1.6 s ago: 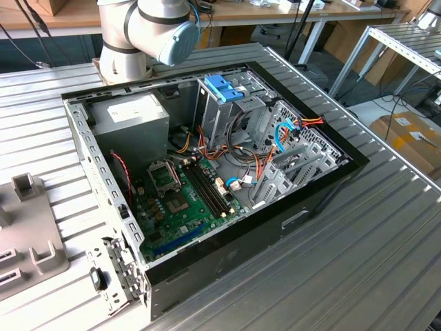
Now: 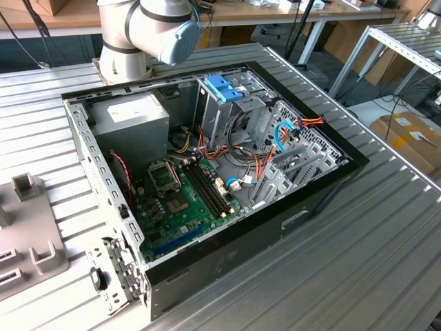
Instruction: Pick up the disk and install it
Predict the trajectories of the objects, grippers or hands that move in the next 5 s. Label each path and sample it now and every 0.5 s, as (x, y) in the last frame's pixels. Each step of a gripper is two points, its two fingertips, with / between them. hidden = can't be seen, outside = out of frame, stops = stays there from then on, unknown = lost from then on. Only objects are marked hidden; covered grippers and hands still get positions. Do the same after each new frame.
hard disk in blue caddy: hidden hidden hidden hidden (4, 92) (6, 86) (10, 74) (10, 74) (10, 74) (13, 67) (18, 60)

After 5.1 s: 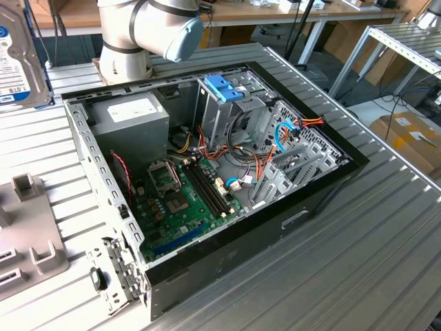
hard disk in blue caddy: (19, 59) (31, 55) (48, 52) (66, 50) (87, 48) (108, 46) (127, 45) (144, 43) (158, 41) (173, 39) (190, 38)
gripper: outside (7, 18)/(11, 28) (43, 15)/(48, 25) (64, 13)/(70, 22) (87, 12)/(93, 21) (107, 11)/(114, 19) (128, 9)/(135, 17) (145, 8)/(152, 16) (158, 7)/(166, 15) (173, 6)/(181, 14) (190, 5)/(198, 12)

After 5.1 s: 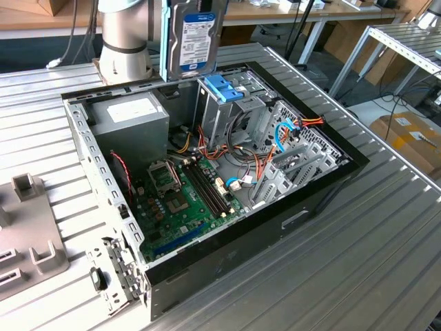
hard disk in blue caddy: (193, 37) (204, 36) (216, 35) (227, 34) (236, 33) (238, 32) (239, 31) stops
gripper: (194, 5)/(202, 12) (209, 4)/(217, 11) (222, 3)/(230, 10) (234, 3)/(242, 9) (242, 2)/(251, 8) (243, 2)/(252, 8) (244, 0)/(252, 6) outside/(253, 2) stops

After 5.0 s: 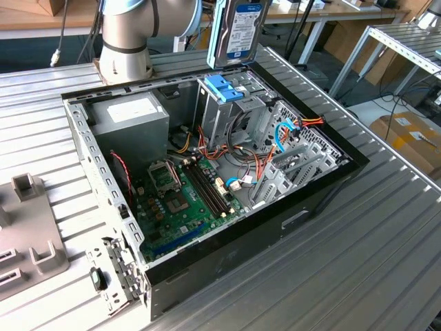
hard disk in blue caddy: (240, 28) (242, 29) (244, 30) (246, 32) (249, 34) (251, 36) (253, 37) stops
gripper: outside/(254, 1) outside/(256, 2) outside/(258, 4) outside/(261, 6) (254, 1)/(263, 8) (257, 4)/(267, 10) (259, 5)/(269, 12) stops

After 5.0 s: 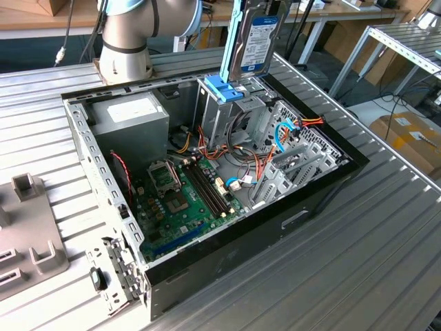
hard disk in blue caddy: (256, 39) (258, 41) (261, 43) (265, 46) (269, 49) (274, 53) (280, 60) (287, 68) (294, 75) (300, 82) (306, 88)
gripper: (262, 7)/(271, 14) (263, 8)/(272, 14) (266, 11)/(276, 17) (271, 14)/(281, 21) (276, 18)/(287, 25) (282, 22)/(292, 29) (291, 29)/(303, 37) (300, 35)/(311, 44) (310, 43)/(322, 52) (317, 48)/(330, 57) (325, 54)/(338, 64)

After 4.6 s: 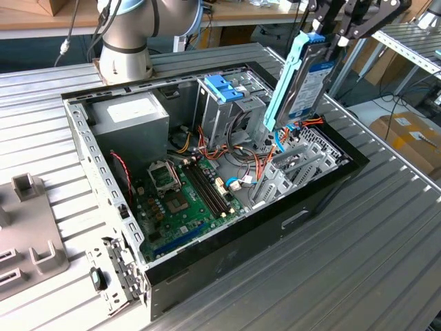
hard disk in blue caddy: (302, 83) (307, 89) (313, 94) (318, 99) (318, 102) (317, 105) (316, 108) (315, 110) (314, 112) (312, 116) (311, 118)
gripper: (318, 50)/(331, 59) (327, 56)/(340, 65) (336, 63)/(350, 72) (338, 65)/(352, 75) (339, 65)/(352, 75) (338, 68)/(352, 78) (335, 74)/(348, 84) (334, 77)/(347, 87) (332, 80)/(345, 89) (331, 84)/(343, 93) (329, 86)/(342, 95)

